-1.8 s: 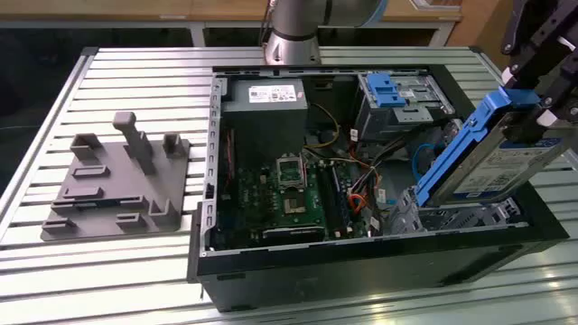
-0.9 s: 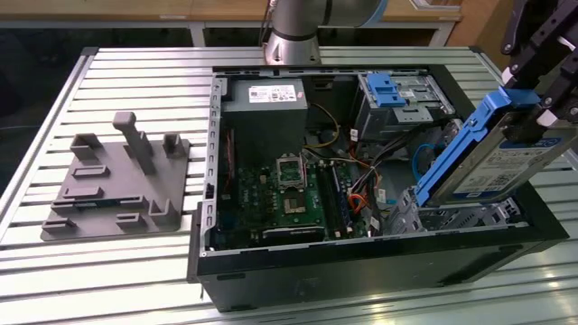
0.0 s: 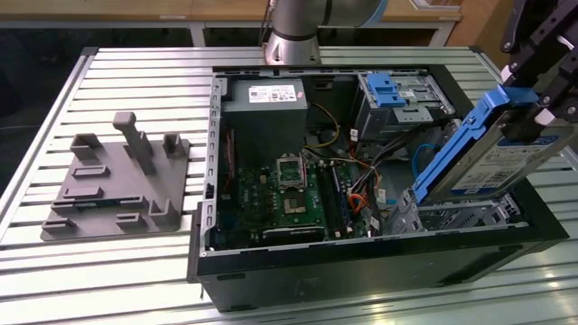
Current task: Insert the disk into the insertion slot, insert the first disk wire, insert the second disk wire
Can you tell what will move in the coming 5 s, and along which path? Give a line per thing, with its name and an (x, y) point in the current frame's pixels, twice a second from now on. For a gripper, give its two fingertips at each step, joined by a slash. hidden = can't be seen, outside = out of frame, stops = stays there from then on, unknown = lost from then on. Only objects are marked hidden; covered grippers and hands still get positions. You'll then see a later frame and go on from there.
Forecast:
hard drive in blue caddy: (495, 149) (493, 145) (492, 141) (493, 138) (495, 135) (497, 132) (498, 131) (495, 133) (493, 135) stops
gripper: (493, 111)/(510, 133) (489, 104)/(505, 127) (489, 104)/(504, 127) (492, 104)/(507, 127) (504, 104)/(520, 126) (501, 99)/(516, 120) (494, 96)/(508, 117) (491, 100)/(505, 121) stops

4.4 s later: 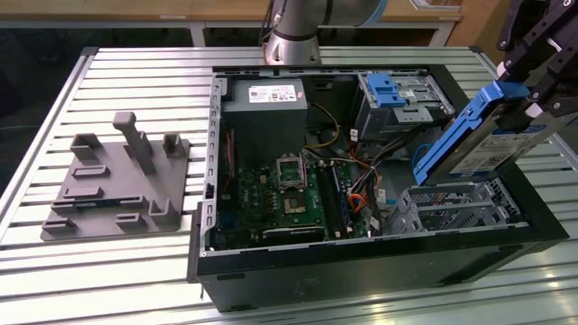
hard drive in blue caddy: (492, 136) (492, 137) (493, 138) (493, 140) (493, 140) (492, 142) (491, 144) (490, 145) stops
gripper: (489, 103)/(503, 124) (491, 104)/(506, 124) (490, 107)/(505, 127) (489, 108)/(503, 129) (489, 109)/(503, 130) (488, 111)/(502, 132) (487, 113)/(501, 134) (486, 114)/(500, 135) (486, 115)/(499, 136) stops

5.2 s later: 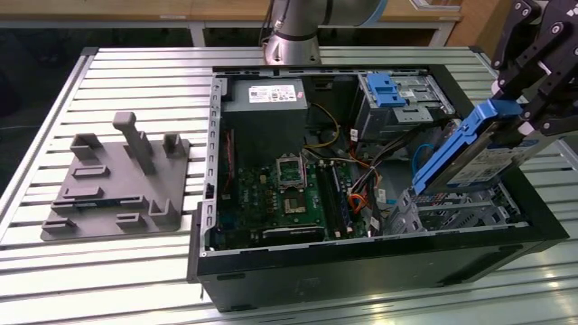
hard drive in blue caddy: (487, 149) (486, 150) (486, 152) (486, 153) (485, 155) (485, 156) (484, 158) (483, 159) (482, 161) (480, 164) (477, 168)
gripper: (484, 119)/(498, 140) (484, 121)/(497, 142) (483, 123)/(496, 143) (483, 124)/(496, 145) (483, 126)/(496, 147) (483, 127)/(496, 149) (482, 129)/(495, 150) (481, 131)/(494, 152) (479, 133)/(492, 154) (477, 135)/(490, 156) (474, 139)/(487, 160)

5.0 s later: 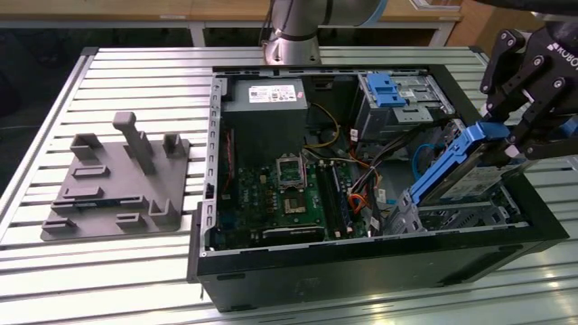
hard drive in blue caddy: (477, 168) (473, 172) (469, 176) (466, 180) (463, 183) (458, 189) (443, 207) (437, 215) stops
gripper: (474, 139)/(487, 160) (470, 145)/(482, 166) (466, 151)/(477, 171) (462, 156)/(473, 177) (459, 160)/(470, 180) (458, 157)/(472, 183) (457, 154)/(473, 185) (457, 155)/(473, 185) (457, 155)/(473, 185) (457, 154)/(473, 185) (452, 148)/(468, 177)

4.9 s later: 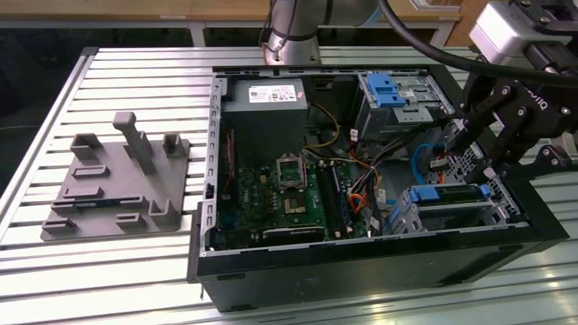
gripper: (454, 150)/(470, 179) (446, 138)/(461, 165) (439, 126)/(453, 151) (439, 125)/(451, 150) (443, 132)/(456, 156) (444, 135)/(459, 157) (437, 124)/(451, 144) (435, 116)/(448, 135) (444, 117)/(457, 135) (448, 120)/(462, 138) (454, 125)/(469, 142)

